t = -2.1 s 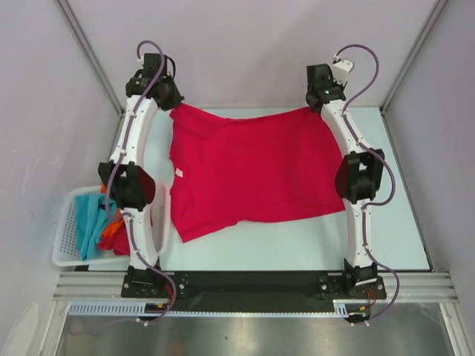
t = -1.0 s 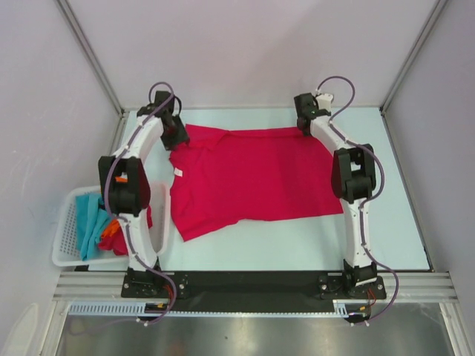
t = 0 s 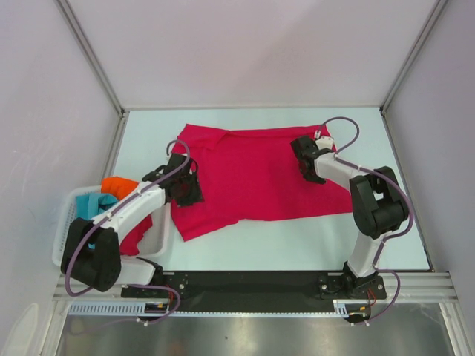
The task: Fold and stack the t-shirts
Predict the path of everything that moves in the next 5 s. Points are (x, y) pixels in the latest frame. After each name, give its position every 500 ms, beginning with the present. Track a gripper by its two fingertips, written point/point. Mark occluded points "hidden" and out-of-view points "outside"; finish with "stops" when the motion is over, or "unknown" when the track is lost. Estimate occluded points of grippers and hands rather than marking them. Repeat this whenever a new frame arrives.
white laundry basket: (111, 225) (111, 225) (111, 225) (111, 225) (111, 225) (111, 225) (112, 222) (120, 189) (118, 177) (105, 183) (106, 187)
teal t-shirt: (94, 223) (94, 223) (94, 223) (94, 223) (94, 223) (94, 223) (93, 221) (100, 196) (100, 190) (97, 197) (100, 202)
orange t-shirt: (120, 200) (120, 200) (120, 200) (120, 200) (120, 200) (120, 200) (118, 196) (111, 163) (101, 156) (89, 167) (92, 171)
crumpled dark red t-shirt: (129, 228) (129, 228) (129, 228) (129, 228) (129, 228) (129, 228) (130, 224) (139, 185) (137, 169) (125, 170) (126, 171)
robot's left gripper: (193, 203)/(203, 200) (190, 218)/(199, 215) (192, 217)/(201, 214) (183, 199)/(193, 197) (161, 217)/(172, 215) (166, 219)/(170, 218) (167, 214)/(167, 214) (162, 146)/(162, 146) (149, 130)/(149, 130) (121, 137)/(121, 137) (115, 145)/(117, 143)
robot's right gripper: (317, 179)/(321, 180) (318, 179)/(321, 180) (322, 180)/(325, 181) (319, 180)/(322, 180) (320, 180)/(323, 181) (322, 177)/(325, 178) (325, 174)/(328, 176) (323, 173)/(326, 174) (329, 169)/(333, 170) (318, 170)/(322, 171) (312, 168)/(316, 169)

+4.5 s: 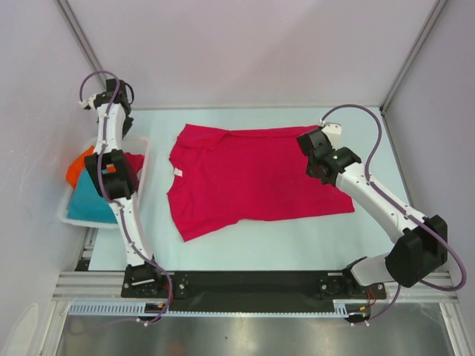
crimson t-shirt with white label: (255, 177) (255, 177) (255, 177) (255, 177) (255, 177) (255, 177) (255, 177) (256, 176) (259, 172) stops
robot's left gripper: (121, 137)/(121, 137) (115, 145)/(117, 143) (97, 142)/(112, 128) (170, 151)/(193, 144) (175, 209)/(197, 202) (175, 235)/(197, 227) (175, 243)/(196, 234) (196, 234)/(196, 234) (202, 217)/(202, 217) (195, 175)/(195, 175) (204, 167)/(204, 167)
robot's right gripper: (318, 170)/(322, 171) (312, 168)/(316, 169) (310, 170)/(314, 170) (322, 172)/(326, 173) (332, 181)/(335, 183) (332, 189)/(335, 191) (333, 188)/(336, 189) (333, 188)/(336, 189) (334, 188)/(336, 189) (331, 189)/(333, 190) (321, 191)/(324, 192)

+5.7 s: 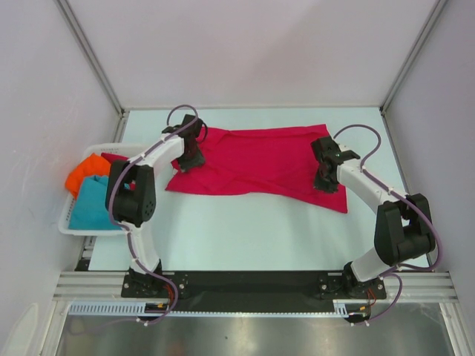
robot's left gripper: (189, 172)/(199, 168) (191, 187)/(201, 183) (196, 188)/(205, 184) (202, 187)/(211, 183) (208, 183)/(208, 183) (206, 185)/(210, 183) (203, 183)/(210, 181) (206, 182)/(212, 180) stops
robot's right gripper: (321, 190)/(324, 191) (322, 202)/(326, 203) (323, 201)/(327, 202) (323, 201)/(327, 202) (323, 202)/(326, 203) (322, 203)/(326, 204) (322, 204)/(325, 205) (325, 206)/(328, 207) (330, 207)/(334, 208) (331, 207)/(331, 207) (329, 186)/(329, 186)

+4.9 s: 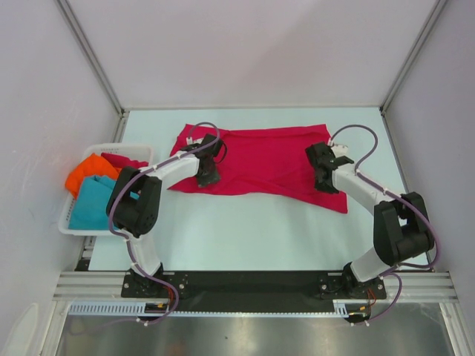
robot's left gripper: (207, 185)/(213, 183) (207, 185)/(213, 183) (206, 187)/(212, 185) (205, 188)/(212, 186) (205, 187)/(211, 185) (204, 187)/(211, 185) (203, 188)/(210, 186) (204, 186)/(211, 184) (207, 186)/(212, 185) (210, 184)/(210, 184) (207, 191)/(207, 191)
robot's right gripper: (329, 190)/(329, 190) (324, 182)/(324, 182) (323, 202)/(325, 203) (319, 206)/(323, 206) (320, 206)/(320, 206) (320, 203)/(320, 203) (316, 191)/(316, 191) (318, 196)/(319, 197) stops

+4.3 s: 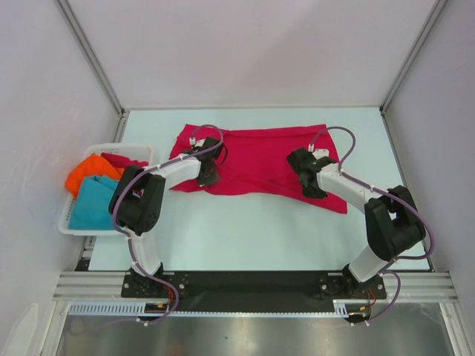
crimson t-shirt with white label: (260, 165) (257, 168) (254, 171) (252, 173) stops
robot's left gripper: (210, 184)/(210, 184) (210, 185)/(210, 185) (203, 200)/(203, 200) (203, 205)/(203, 205) (200, 204)/(206, 203) (201, 203)/(205, 202) (204, 201)/(204, 201) (212, 173)/(212, 173) (204, 162)/(207, 161) (196, 175)/(207, 172) (196, 182)/(207, 178)
robot's right gripper: (318, 197)/(319, 197) (318, 197)/(318, 197) (317, 197)/(317, 197) (316, 198)/(316, 198) (316, 198)/(316, 198) (316, 198)/(316, 198) (316, 198)/(316, 198) (317, 198)/(317, 198) (318, 197)/(318, 197) (327, 198)/(330, 198) (328, 208)/(331, 209)

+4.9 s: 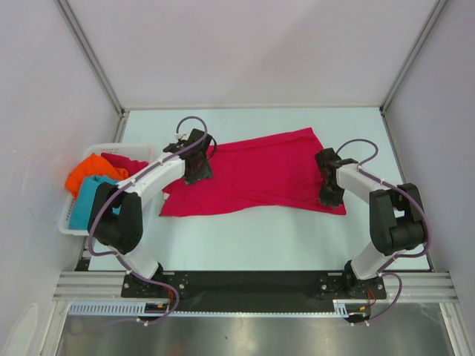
robot's left gripper: (195, 182)/(207, 178) (196, 184)/(207, 181) (194, 182)/(206, 178) (193, 185)/(205, 182) (192, 186)/(203, 183) (191, 184)/(203, 181) (191, 185)/(202, 182) (191, 185)/(202, 182) (188, 185)/(200, 182) (187, 179)/(199, 176) (184, 192)/(193, 189)
robot's right gripper: (328, 206)/(331, 207) (331, 209)/(336, 210) (328, 214)/(337, 219) (324, 203)/(335, 212) (338, 200)/(347, 211) (339, 203)/(347, 214) (342, 209)/(342, 209) (339, 197)/(339, 197) (341, 170)/(341, 170) (336, 152)/(336, 152) (338, 153)/(338, 153)

